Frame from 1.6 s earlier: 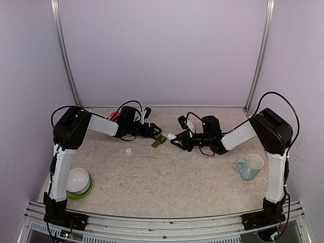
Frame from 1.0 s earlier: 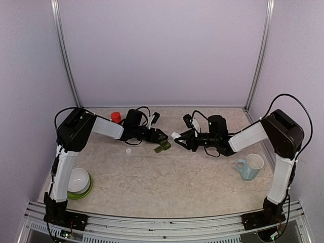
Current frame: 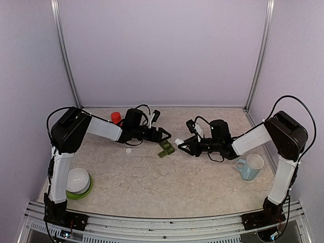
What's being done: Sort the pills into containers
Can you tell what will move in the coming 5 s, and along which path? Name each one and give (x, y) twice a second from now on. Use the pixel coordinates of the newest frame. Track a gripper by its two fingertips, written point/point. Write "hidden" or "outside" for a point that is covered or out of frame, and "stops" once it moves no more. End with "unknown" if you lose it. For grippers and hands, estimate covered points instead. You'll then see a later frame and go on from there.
white pill bottle: (182, 144) (180, 146) (178, 147) (177, 148) stops
robot's left gripper: (160, 135)/(170, 136) (157, 133)/(168, 136) (159, 134)/(170, 138) (160, 136)/(171, 142) (159, 137)/(171, 144) (159, 138)/(171, 145) (159, 139)/(171, 145) (159, 139)/(171, 145) stops
robot's right gripper: (179, 146)/(182, 144) (176, 148)/(179, 145) (175, 149)/(178, 146) (174, 151)/(177, 148) stops

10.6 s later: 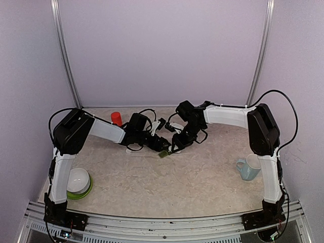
green pill organizer: (166, 149) (167, 150) (168, 151) (171, 153) (173, 155) (174, 157) (175, 157) (176, 158) stops
white pill bottle: (175, 148) (176, 149) (178, 149) (181, 151) (182, 153) (184, 154) (184, 155) (185, 156) stops
robot's left gripper: (162, 141)/(170, 146) (163, 143)/(170, 148) (165, 145)/(172, 150) (168, 147)/(174, 153) (170, 150)/(176, 155) (170, 150)/(177, 155) stops
robot's right gripper: (173, 151)/(178, 149) (174, 151)/(178, 149) (176, 153)/(181, 150) (179, 155)/(183, 152) (181, 157)/(186, 154) (181, 157)/(186, 154) (182, 158)/(187, 155) (183, 160)/(187, 157) stops

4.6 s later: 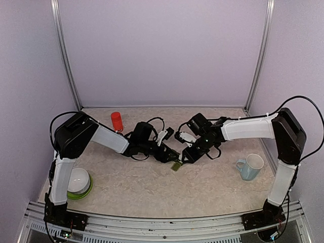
white pill bottle: (185, 157) (186, 157) (186, 157) (185, 157) (189, 155) (196, 135) (203, 120) (209, 115) stops
robot's left gripper: (172, 152)/(178, 157) (172, 152)/(178, 157) (171, 151)/(178, 157) (170, 151)/(177, 156) (168, 147)/(176, 153) (162, 133)/(175, 138) (139, 141)/(155, 144) (122, 143)/(140, 145) (122, 148)/(136, 149) (123, 150)/(133, 151) (126, 150)/(132, 152)
robot's right gripper: (183, 161)/(187, 158) (183, 161)/(188, 158) (183, 161)/(188, 158) (183, 162)/(187, 158) (186, 158)/(190, 154) (188, 138)/(193, 133) (200, 119)/(206, 114) (206, 117)/(211, 112) (204, 119)/(210, 113) (203, 120)/(208, 115) (202, 121)/(208, 115)

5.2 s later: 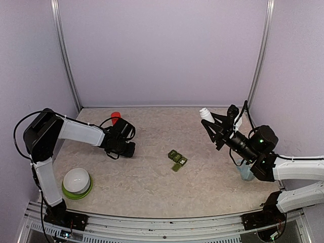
white pill bottle: (208, 117) (202, 122) (192, 127) (189, 130) (188, 130) (188, 129) (188, 130) (188, 131) (188, 136) stops
white bottle cap: hidden hidden hidden (174, 125) (178, 124) (179, 123) (181, 125) (182, 126) (181, 131) stops
robot's left gripper: (128, 151)/(133, 152) (140, 141)/(144, 142) (162, 128)/(165, 128) (172, 123)/(174, 124) (176, 123)/(178, 123) (177, 122)/(179, 122) (180, 124)/(181, 124) (180, 125)/(183, 125) (180, 132)/(183, 131) stops
robot's right gripper: (203, 121)/(208, 115) (197, 125)/(202, 119) (188, 133)/(192, 125) (185, 135)/(188, 128) (184, 135)/(187, 128) (184, 135)/(188, 127) (184, 135)/(188, 128) (183, 135)/(187, 129) (182, 140)/(187, 133) (182, 141)/(187, 134) (181, 141)/(185, 135)

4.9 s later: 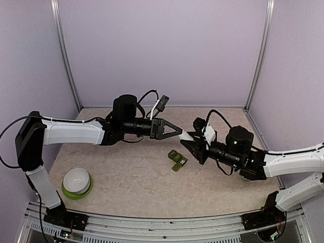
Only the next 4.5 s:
white pill bottle: (186, 137) (185, 136) (184, 128) (182, 130) (179, 131) (178, 132) stops
white bottle cap: (180, 133) (179, 133) (180, 123) (176, 126) (174, 126) (173, 127) (172, 128) stops
robot's left gripper: (180, 132)/(182, 132) (175, 135)/(175, 141) (168, 123)/(171, 126) (171, 124)/(176, 125) (171, 124)/(176, 124) (170, 123)/(176, 122) (169, 128)/(176, 126) (168, 128)/(172, 126) (169, 131)/(172, 129) (168, 130)/(171, 129)
robot's right gripper: (181, 141)/(186, 135) (180, 142)/(184, 136) (181, 132)/(186, 126) (177, 134)/(181, 128) (173, 135)/(177, 130) (167, 136)/(172, 131) (170, 136)/(174, 130) (171, 138)/(176, 132) stops

